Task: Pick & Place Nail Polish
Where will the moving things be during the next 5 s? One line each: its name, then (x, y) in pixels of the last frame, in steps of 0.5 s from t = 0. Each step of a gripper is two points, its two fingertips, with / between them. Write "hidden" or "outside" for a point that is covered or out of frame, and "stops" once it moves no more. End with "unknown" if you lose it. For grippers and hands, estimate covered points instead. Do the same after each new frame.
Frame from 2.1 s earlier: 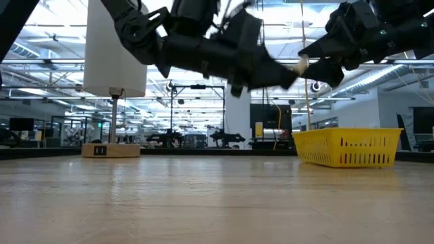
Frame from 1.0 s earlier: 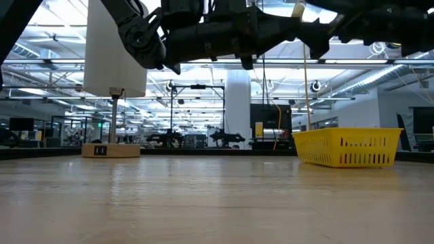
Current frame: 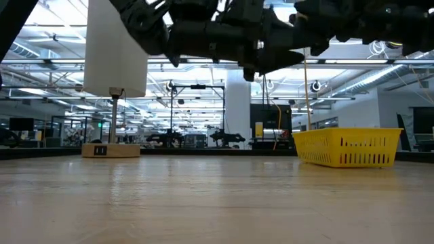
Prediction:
small beige nail polish bottle: (300, 16) hidden hidden hidden (348, 160) stops
robot's left gripper: (306, 54)/(313, 38) (292, 100)/(306, 86) (290, 102)/(304, 91) (245, 37)/(242, 10) (147, 40)/(130, 13) (116, 56)/(95, 32) (113, 59)/(91, 35) (113, 59)/(90, 34) (113, 55)/(89, 39) stops
robot's right gripper: (298, 6)/(294, 14) (328, 90)/(327, 96) (335, 100)/(334, 110) (365, 24)/(342, 58) (366, 4)/(346, 30) (367, 12)/(349, 35) (358, 41)/(342, 61) (360, 57)/(343, 74) (359, 55)/(342, 73) (358, 52)/(342, 70) (358, 52)/(342, 70)

